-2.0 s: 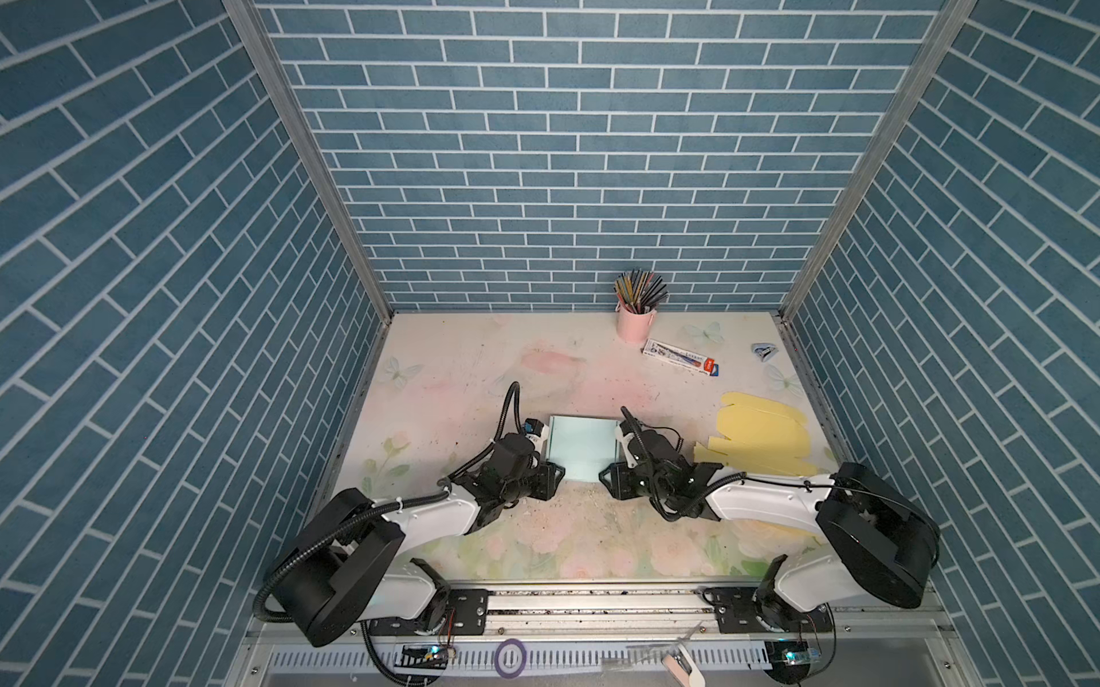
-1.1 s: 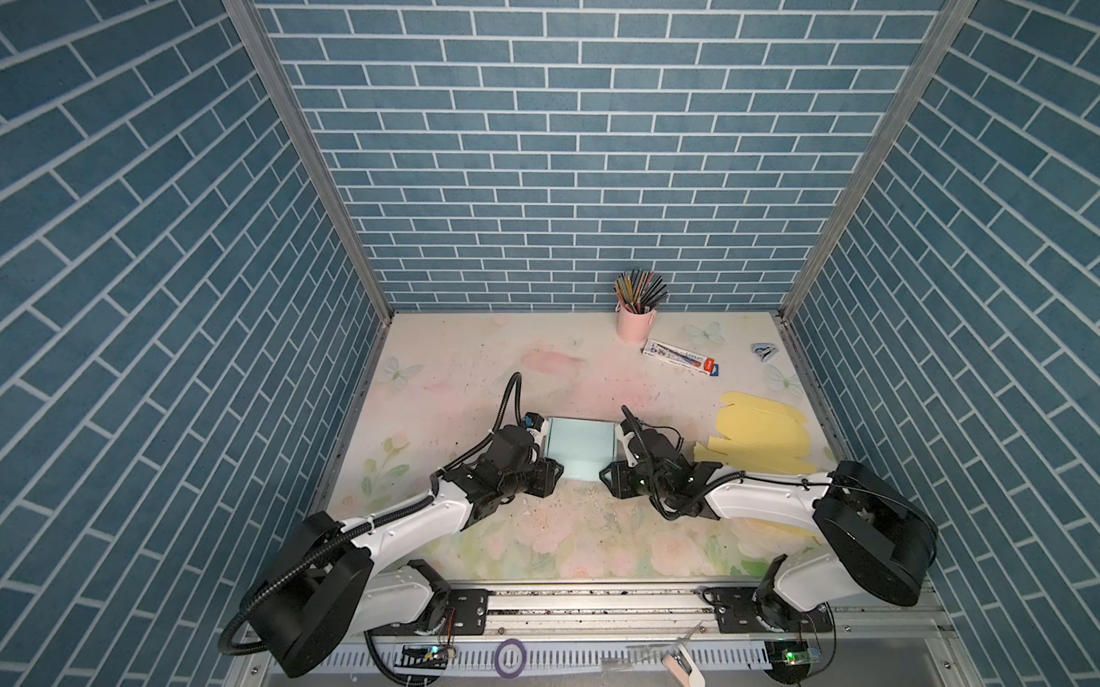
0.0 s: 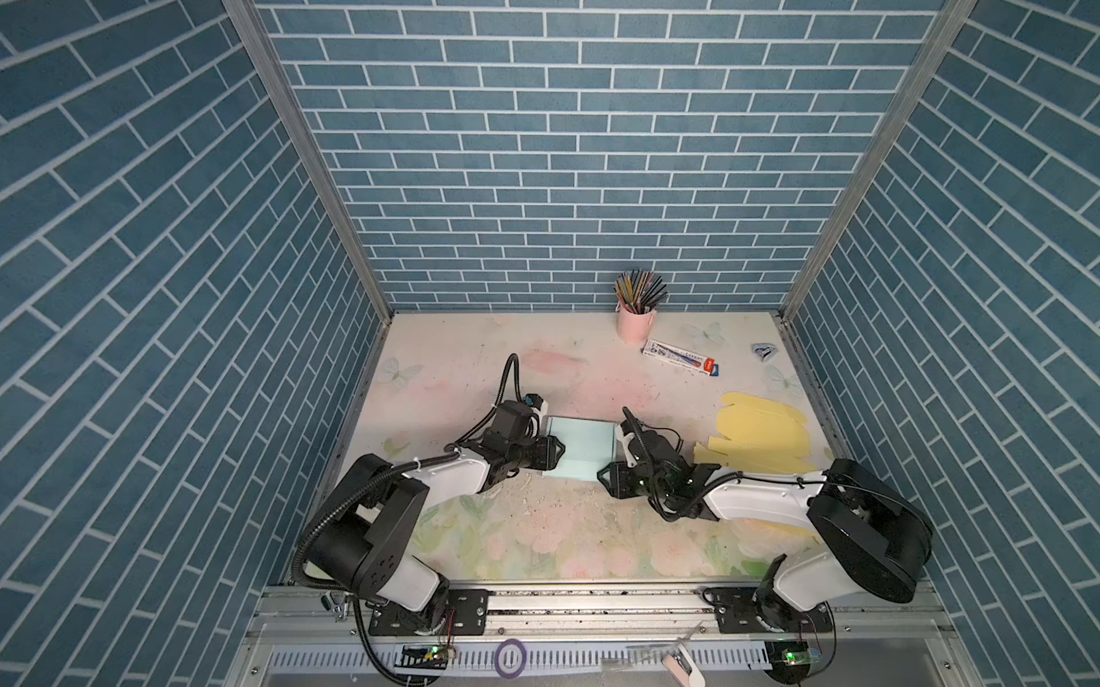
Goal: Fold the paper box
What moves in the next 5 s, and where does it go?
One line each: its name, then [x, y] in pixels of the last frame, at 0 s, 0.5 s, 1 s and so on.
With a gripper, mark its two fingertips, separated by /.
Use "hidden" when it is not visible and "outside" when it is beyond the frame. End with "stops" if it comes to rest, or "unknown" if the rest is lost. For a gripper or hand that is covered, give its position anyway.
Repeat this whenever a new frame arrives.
robot's left gripper: [546, 447]/[564, 449] [553, 443]/[568, 444] [554, 441]/[568, 442] [554, 440]/[569, 442] [554, 442]/[571, 443] [546, 440]/[574, 444] [551, 466]/[570, 470] [556, 470]/[573, 473] stops
robot's right gripper: [599, 475]/[614, 474] [602, 473]/[616, 472] [606, 468]/[619, 467] [610, 465]/[622, 463] [617, 467]/[631, 465] [619, 460]/[638, 457] [618, 444]/[636, 440] [594, 416]/[610, 412] [595, 421]/[609, 416] stops

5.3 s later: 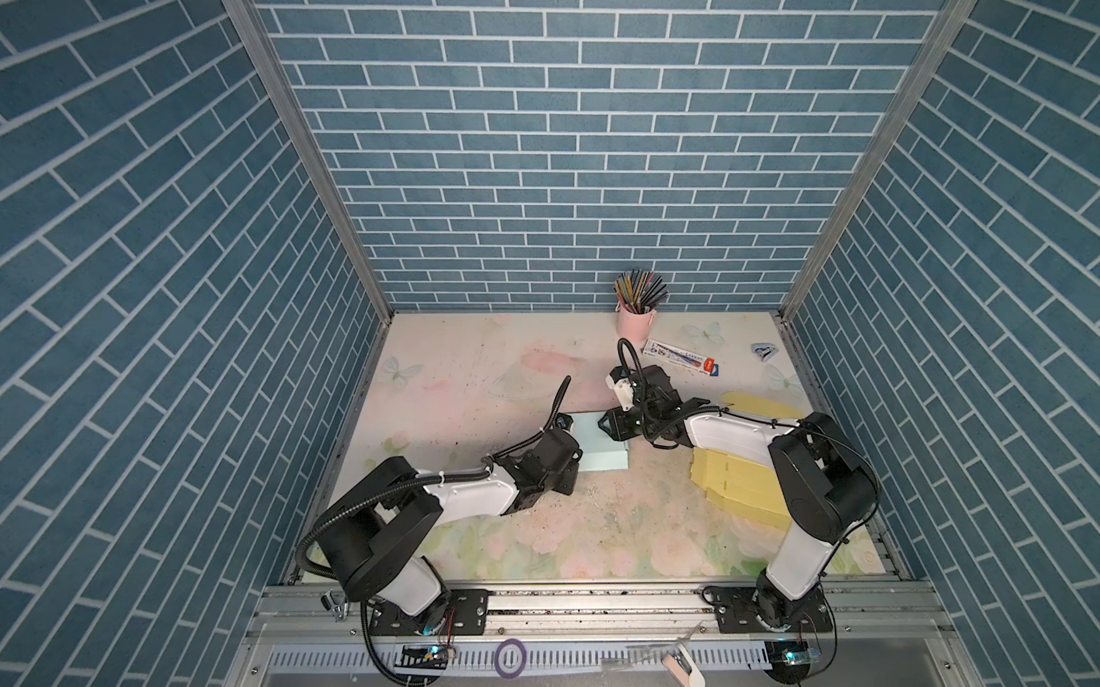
robot's left gripper: [559, 462]/[572, 466] [555, 463]/[568, 467] [549, 463]/[568, 468] [589, 477]/[601, 482] [613, 469]/[622, 472] [612, 464]/[621, 467] [610, 457]/[619, 459] [608, 456]/[617, 458] [607, 454]/[619, 457] [587, 460]/[599, 462] [547, 451]/[555, 451]
robot's right gripper: [599, 426]/[612, 422] [599, 425]/[611, 422] [602, 433]/[616, 429] [597, 400]/[611, 396] [595, 404]/[608, 400] [593, 407]/[604, 404] [590, 406]/[598, 404] [592, 407]/[598, 405] [592, 406]/[598, 404] [590, 422]/[598, 419] [587, 407]/[595, 405]

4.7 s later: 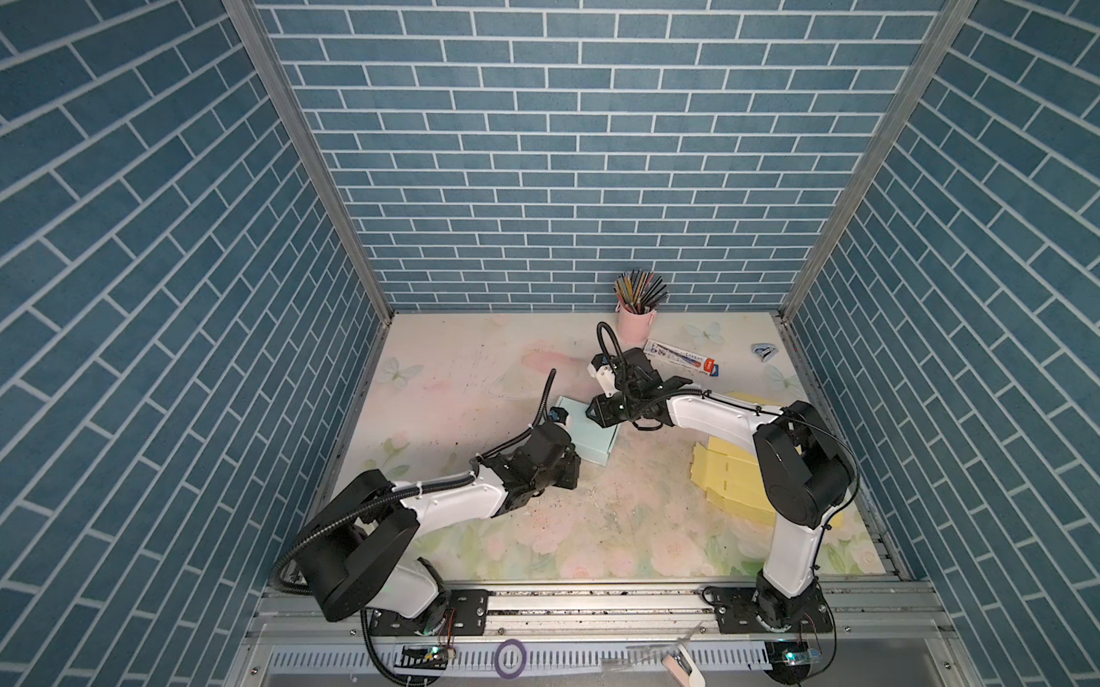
robot's left gripper: [569, 459]/[579, 460] [542, 450]/[549, 450] [548, 439]/[553, 439] [547, 438]/[553, 438] [530, 455]/[539, 455] [529, 425]/[552, 425] [543, 424]/[566, 423] [522, 425]/[546, 426] [571, 468]/[573, 468] [585, 466]/[586, 466] [589, 461]/[593, 462]
robot's right gripper: [587, 414]/[595, 411] [585, 403]/[594, 401] [578, 396]/[585, 394] [576, 394]/[583, 392] [585, 386]/[596, 383] [616, 452]/[627, 449] [602, 464]/[611, 464] [603, 451]/[611, 451] [605, 386]/[615, 385] [593, 411]/[601, 410] [583, 407]/[593, 405]

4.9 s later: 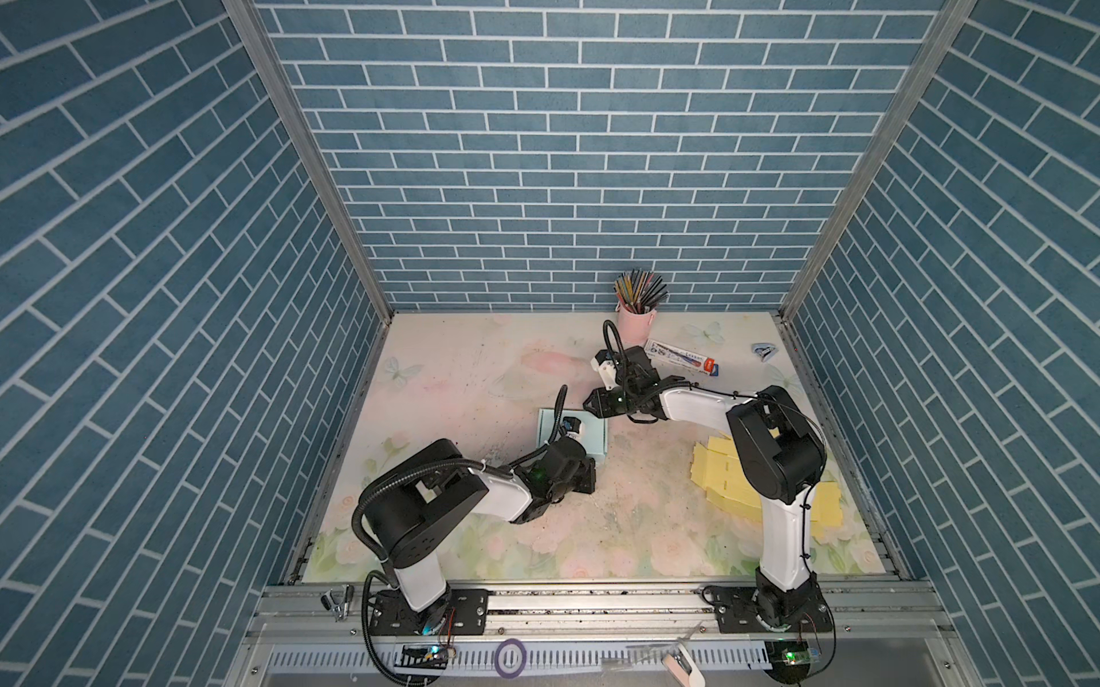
light blue paper box: [572, 435] [579, 416] [572, 398] [565, 381] [557, 373] stops
yellow paper box blank: [763, 464] [763, 464] [763, 464] [763, 464] [763, 464] [763, 464] [763, 464] [747, 466] [731, 469] [638, 467] [646, 464]
robot's left gripper: [590, 462]/[593, 462] [582, 444]/[587, 444] [585, 416]/[591, 415] [563, 400]/[570, 399] [539, 397]/[547, 394] [586, 421]/[606, 421] [677, 463]/[698, 466] [692, 465]/[697, 466] [664, 473]/[664, 473] [585, 506]/[585, 506] [624, 535]/[636, 532]
robot's right gripper: [583, 407]/[591, 406] [584, 365]/[604, 362] [627, 403]/[646, 399] [654, 422]/[674, 419] [658, 432]/[679, 429] [689, 442]/[714, 443] [721, 448]/[743, 458] [729, 451]/[752, 461] [729, 451]/[751, 460] [702, 462]/[718, 470] [689, 478]/[704, 485]

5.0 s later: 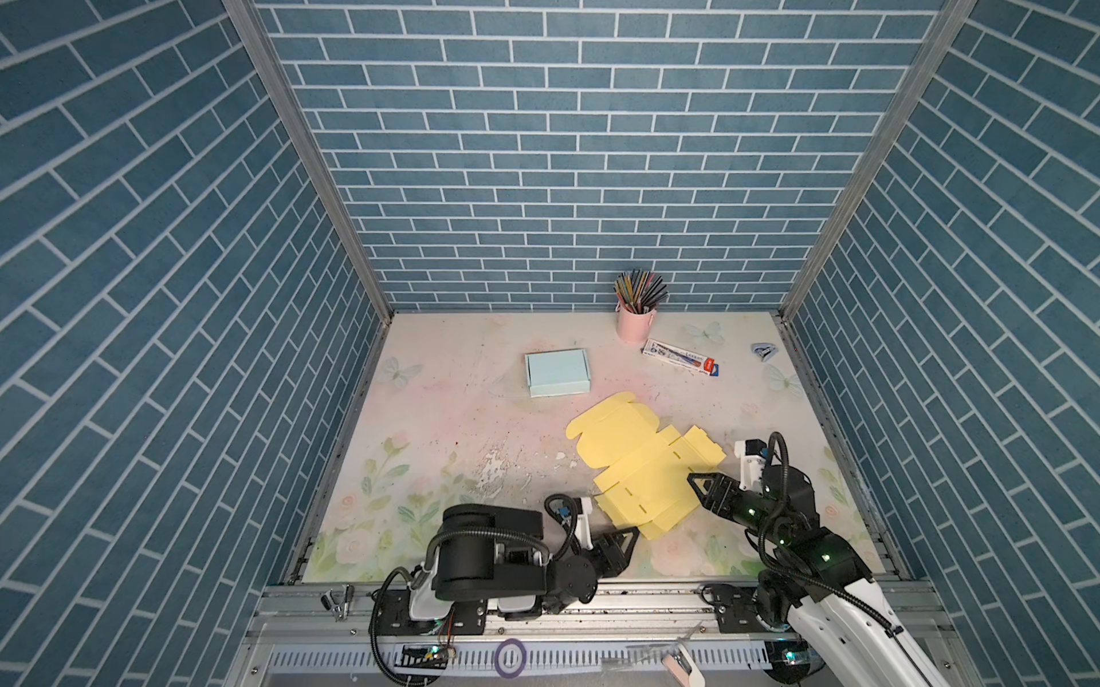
yellow paper box blank: [646, 464] [646, 464] [646, 464] [646, 464] [643, 477] [629, 483] [617, 484] [617, 484] [613, 484] [609, 484] [601, 485]
robot's left gripper: [624, 535]/[636, 532] [617, 548]/[645, 551] [602, 467]/[634, 474] [606, 446]/[628, 451] [610, 486]/[632, 494] [578, 498]/[601, 504] [545, 491]/[568, 494] [548, 488]/[571, 492] [545, 493]/[568, 496] [556, 478]/[566, 480] [540, 493]/[547, 493]
robot's right gripper: [689, 478]/[704, 485] [697, 498]/[713, 508] [694, 504]/[710, 515] [690, 494]/[699, 502] [700, 493]/[702, 494] [685, 471]/[685, 472] [661, 459]/[670, 459] [664, 467]/[673, 466] [668, 462]/[668, 461] [648, 434]/[649, 433] [620, 430]/[620, 430]

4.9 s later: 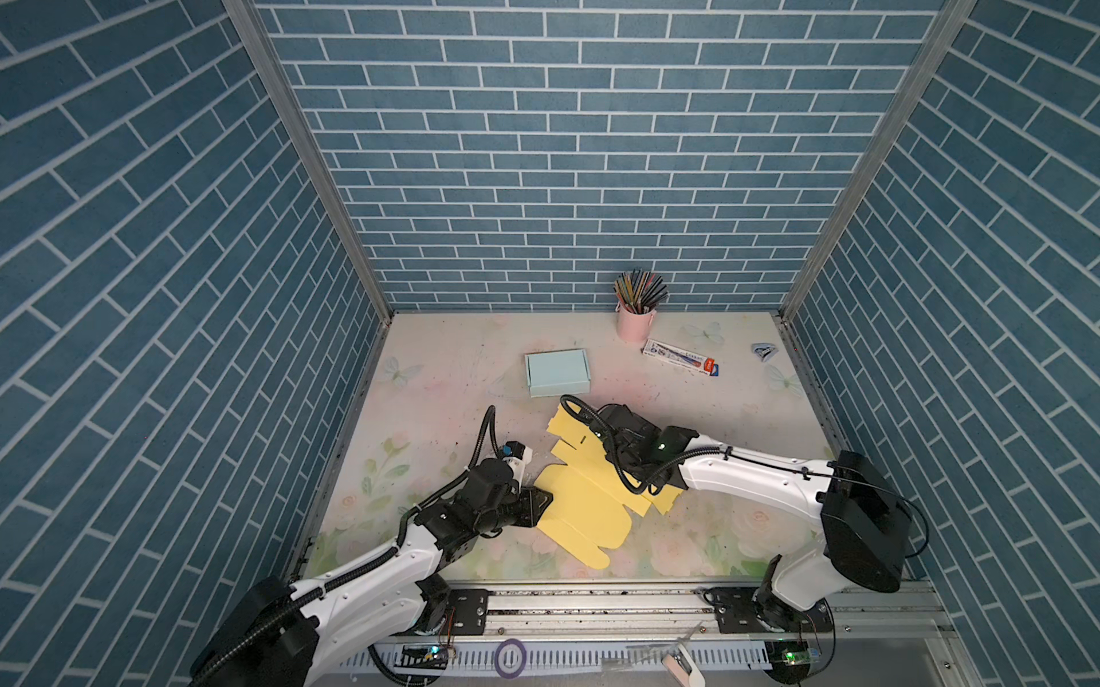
robot's left gripper: [545, 497]/[552, 497] [522, 478]/[522, 478] [533, 469]/[533, 469] [547, 462]/[547, 462] [550, 473]/[550, 473] [531, 460]/[533, 460] [512, 441]/[516, 440] [531, 453]/[535, 452] [525, 457]/[530, 457] [514, 457]/[519, 456] [542, 484]/[545, 484]
robot's right gripper: [625, 431]/[625, 430] [611, 431]/[612, 430] [606, 430]/[607, 430] [604, 430]/[605, 429] [600, 443]/[600, 442] [599, 440]/[599, 440] [586, 438]/[586, 437] [582, 444]/[582, 443] [580, 442]/[580, 442] [580, 422]/[580, 421] [577, 426]/[577, 425]

